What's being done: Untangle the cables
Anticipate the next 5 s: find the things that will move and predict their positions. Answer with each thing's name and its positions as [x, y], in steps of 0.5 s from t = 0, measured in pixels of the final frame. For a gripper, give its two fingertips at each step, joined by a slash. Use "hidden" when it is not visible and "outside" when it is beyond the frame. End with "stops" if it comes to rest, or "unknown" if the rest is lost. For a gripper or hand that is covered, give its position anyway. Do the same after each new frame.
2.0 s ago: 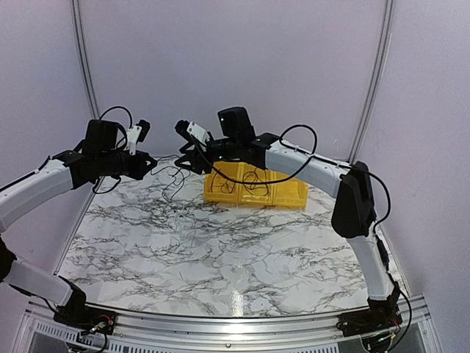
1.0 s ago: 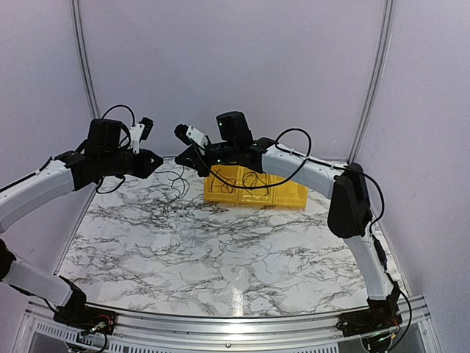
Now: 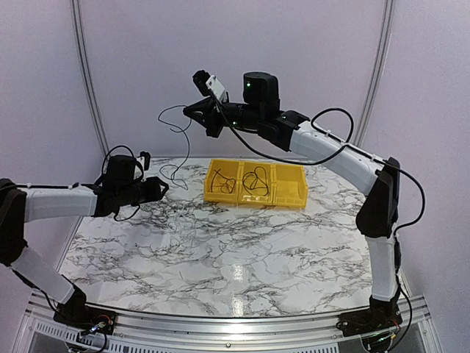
black cable: [175, 147] [197, 150] [244, 142] [257, 155] [255, 171] [253, 179] [254, 183] stops
robot's left gripper: [160, 188]/[167, 186] [135, 167]/[145, 163] [137, 172]/[147, 167] [140, 174]/[150, 169] [137, 174]/[147, 169] [135, 178]/[146, 173] [135, 178]/[146, 173] [135, 182]/[146, 177] [136, 183]/[147, 178] [135, 182]/[145, 176] [144, 195]/[155, 191]
robot's right gripper: [186, 112]/[186, 111] [207, 120]/[207, 119] [256, 107]/[256, 107] [264, 123]/[264, 123] [262, 150]/[262, 150] [260, 169]/[260, 169] [257, 177]/[257, 177] [259, 173]/[267, 163] [251, 181]/[255, 172] [256, 178]/[256, 178] [255, 169]/[261, 160]

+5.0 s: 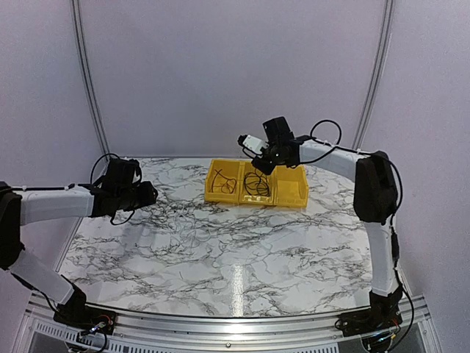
white cable: [187, 231] [187, 231] [187, 231] [187, 231] [187, 231] [187, 231] [187, 231] [187, 231] [188, 224] [192, 196] [195, 155]
robot's left gripper: [146, 197]/[157, 193] [164, 201]/[173, 200] [169, 202]/[177, 201] [154, 205]/[163, 204] [151, 204]/[161, 202] [154, 206]/[164, 205] [156, 206]/[165, 205] [158, 208]/[168, 207] [172, 216]/[181, 214] [186, 218]/[192, 216] [187, 218]/[193, 216]
robot's right gripper: [255, 166]/[261, 156] [248, 159]/[256, 147] [227, 168]/[233, 158] [190, 198]/[194, 194] [200, 218]/[204, 209] [205, 226]/[208, 217] [212, 230]/[214, 221] [204, 232]/[205, 227] [199, 211]/[199, 211] [185, 163]/[185, 163] [201, 76]/[201, 76]

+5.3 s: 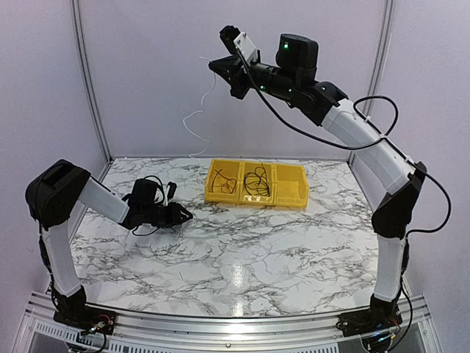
white cable: [198, 126] [238, 134] [279, 142] [295, 138] [296, 151] [291, 175] [290, 185] stops
robot's left gripper: [187, 219]/[192, 217] [176, 207]/[184, 204] [164, 207]/[175, 204] [164, 207]/[175, 204] [168, 203]/[178, 200] [169, 209]/[180, 206] [163, 206]/[174, 202] [140, 199]/[154, 196] [132, 195]/[151, 189] [144, 199]/[158, 195] [160, 206]/[169, 204]
robot's right gripper: [212, 65]/[213, 65] [258, 92]/[258, 92] [307, 105]/[307, 105] [314, 88]/[314, 88] [312, 100]/[312, 100] [300, 133]/[300, 133] [292, 164]/[292, 164] [288, 176]/[288, 176] [287, 162]/[295, 153] [275, 144]/[282, 132] [259, 151]/[265, 138]

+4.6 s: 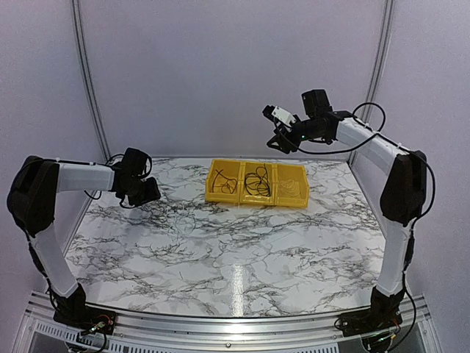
white cable: [182, 220] [182, 220] [182, 220] [182, 220] [182, 216] [180, 203] [193, 192] [194, 187] [189, 173] [191, 140] [189, 146]
white cable: [182, 227] [182, 227] [182, 227] [182, 227] [183, 224] [186, 215] [201, 209] [199, 203] [196, 193] [202, 162] [198, 168]
robot's left gripper: [149, 199]/[159, 195] [162, 205]/[171, 203] [163, 203]/[171, 203] [165, 205]/[173, 206] [174, 205]/[174, 205] [166, 186]/[166, 186] [176, 174]/[176, 174] [173, 171]/[178, 172] [183, 185]/[187, 184] [167, 194]/[176, 192] [169, 165]/[179, 161]
robot's right gripper: [268, 145]/[275, 133] [259, 151]/[265, 138] [253, 154]/[258, 140] [239, 164]/[244, 150] [233, 168]/[237, 153] [209, 172]/[215, 159] [188, 170]/[195, 161] [188, 170]/[188, 169] [187, 163]/[187, 162] [194, 115]/[194, 115] [193, 124]/[193, 124]

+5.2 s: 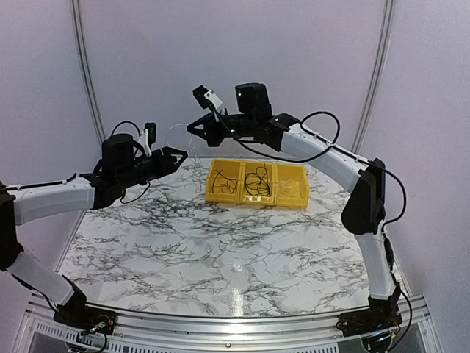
white cable: [188, 149] [184, 149] [182, 147] [182, 146] [182, 149] [180, 153] [177, 154] [180, 139] [207, 102] [261, 97] [292, 144]
white cable: [197, 171] [195, 169] [193, 168] [192, 169] [190, 175] [190, 183] [187, 196] [186, 209] [185, 220] stops
robot's left gripper: [176, 159]/[186, 155] [179, 157]/[186, 155] [186, 152]/[189, 151] [180, 176]/[187, 173] [169, 172]/[179, 169] [178, 172]/[188, 170] [185, 181]/[193, 179] [193, 200]/[193, 200] [190, 215]/[191, 215] [188, 213]/[192, 212] [184, 209]/[191, 207]
robot's right gripper: [189, 129]/[189, 129] [185, 131]/[185, 131] [183, 128]/[183, 128] [184, 127]/[184, 126] [184, 127]/[184, 127] [182, 128]/[182, 128] [180, 129]/[180, 129] [180, 109]/[180, 109] [221, 36]/[221, 36] [267, 61]/[267, 61] [302, 120]/[302, 120]

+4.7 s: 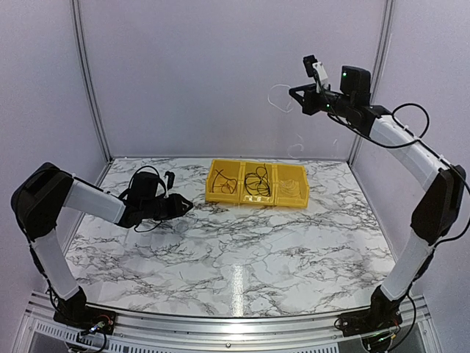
white cable: [288, 121] [296, 162] [295, 163] [293, 169] [291, 180] [290, 184] stops
robot's left gripper: [186, 207]/[192, 205] [183, 211]/[190, 208] [182, 212]/[189, 209] [181, 212]/[188, 210] [177, 215]/[184, 212] [172, 214]/[180, 211] [163, 204]/[170, 201] [171, 215]/[178, 211] [184, 215]/[184, 214] [186, 218]/[186, 218] [187, 218]/[187, 218]
robot's right gripper: [289, 92]/[289, 92] [306, 129]/[306, 129] [304, 131]/[304, 131] [300, 140]/[300, 140] [298, 164]/[298, 164] [288, 173]/[296, 171] [292, 143]/[298, 141] [250, 169]/[251, 167] [211, 204]/[212, 202] [209, 217]/[212, 214] [201, 225]/[206, 222]

